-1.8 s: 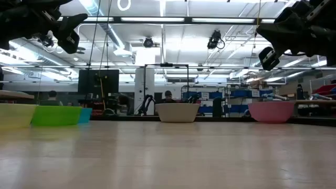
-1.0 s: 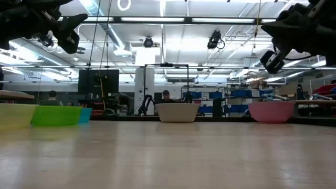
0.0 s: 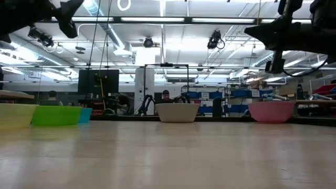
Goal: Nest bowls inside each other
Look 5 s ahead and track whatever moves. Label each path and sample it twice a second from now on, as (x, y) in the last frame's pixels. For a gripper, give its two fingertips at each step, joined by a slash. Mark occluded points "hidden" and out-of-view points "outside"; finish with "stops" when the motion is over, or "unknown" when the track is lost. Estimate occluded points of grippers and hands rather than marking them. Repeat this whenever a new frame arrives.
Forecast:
beige bowl: (177, 112) (177, 112) (177, 112) (177, 112) (177, 112) (176, 112) (171, 112) (166, 112) (164, 111) stops
robot's left gripper: outside (117, 51)/(119, 42) (165, 79)/(170, 76) (172, 90)/(174, 94) (173, 99)/(173, 103) (170, 112)/(170, 116) (165, 117)/(165, 117) (177, 114)/(177, 114) (164, 118)/(164, 118) (170, 111)/(171, 111) (188, 14)/(194, 7)
robot's right gripper: (244, 31)/(244, 31) (240, 45)/(240, 45) (237, 53)/(237, 53) (237, 50)/(237, 50) (238, 48)/(238, 48) (238, 46)/(238, 46) (238, 46)/(238, 47) (238, 45)/(238, 45) (244, 35)/(244, 36) (264, 13)/(253, 32) outside/(318, 66)

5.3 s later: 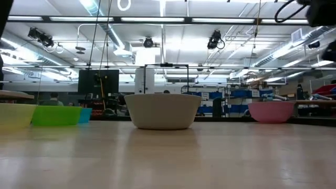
beige bowl: (163, 111) (163, 111) (163, 111) (163, 111) (163, 111) (163, 111) (163, 111) (170, 111) (177, 111) stops
orange bowl: hidden hidden hidden hidden hidden (198, 43) (166, 70) (169, 91) (176, 99) stops
robot's right gripper: outside outside outside outside (323, 77)/(322, 77) (212, 37)/(212, 37) (170, 62)/(170, 62) (174, 81)/(174, 81) (178, 79)/(179, 82) (178, 57)/(180, 59) (176, 74)/(176, 74)

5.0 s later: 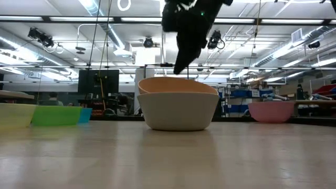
gray bowl: hidden hidden hidden hidden hidden hidden hidden hidden (9, 87) (108, 43) (158, 62)
robot's left gripper: outside outside outside outside outside outside outside outside outside (107, 26)/(107, 26) (157, 64)/(157, 64)
robot's right gripper: (176, 74)/(176, 74) (181, 113)/(181, 113) (174, 90)/(174, 90) outside outside outside outside outside outside outside outside

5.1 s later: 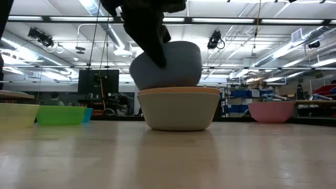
gray bowl: (166, 68) (172, 78) (178, 88) (177, 97) (177, 101) stops
dark green bowl: hidden hidden hidden hidden hidden hidden hidden hidden hidden (40, 22) (108, 25)
robot's left gripper: (163, 68)/(163, 68) (173, 71)/(171, 69) (175, 72)/(174, 68) (151, 23)/(151, 17) outside outside outside outside outside outside (128, 28)/(128, 28)

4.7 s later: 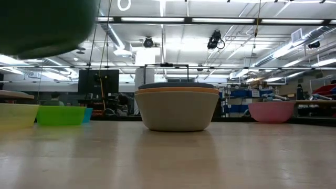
dark green bowl: (40, 22) (153, 27) (164, 57) (173, 81) (175, 92) stops
pink bowl: (271, 112) (271, 112) (271, 112) (271, 112) (271, 112) (271, 112) (271, 112) (271, 112) (271, 112) (271, 112) (243, 106)
robot's left gripper: (61, 28)/(61, 28) (146, 38)/(146, 38) (158, 76)/(158, 76) (163, 79)/(165, 77) (173, 44)/(181, 35) outside outside outside outside outside outside
robot's right gripper: outside outside outside outside outside (264, 35)/(265, 36) (244, 66)/(245, 67) (247, 96)/(252, 96) (258, 103)/(263, 103) (260, 112)/(263, 112) (234, 102)/(234, 102)

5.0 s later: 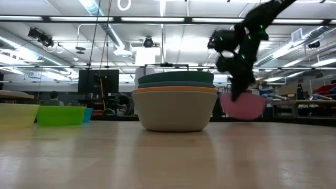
beige bowl: (174, 110) (174, 110) (175, 110) (175, 110) (178, 110) (186, 111) (189, 111) stops
orange bowl: (175, 105) (175, 105) (175, 105) (175, 104) (178, 104) (186, 105) (189, 106) stops
gray bowl: (176, 100) (176, 100) (176, 99) (176, 99) (179, 99) (188, 100) stops
dark green bowl: (176, 91) (176, 91) (176, 90) (176, 89) (179, 90) (188, 92) stops
pink bowl: (243, 106) (196, 46) (188, 52) (181, 59) (180, 67) (188, 79) (189, 82) stops
robot's left gripper: outside outside outside outside outside outside outside (66, 18)/(69, 11) (7, 72)/(7, 69) outside outside
robot's right gripper: (234, 102)/(234, 102) (191, 33)/(191, 33) (178, 47)/(178, 47) (172, 33)/(172, 41) (176, 35)/(176, 37) (188, 59)/(188, 59) (175, 47)/(175, 50) (179, 17)/(179, 18) outside outside outside

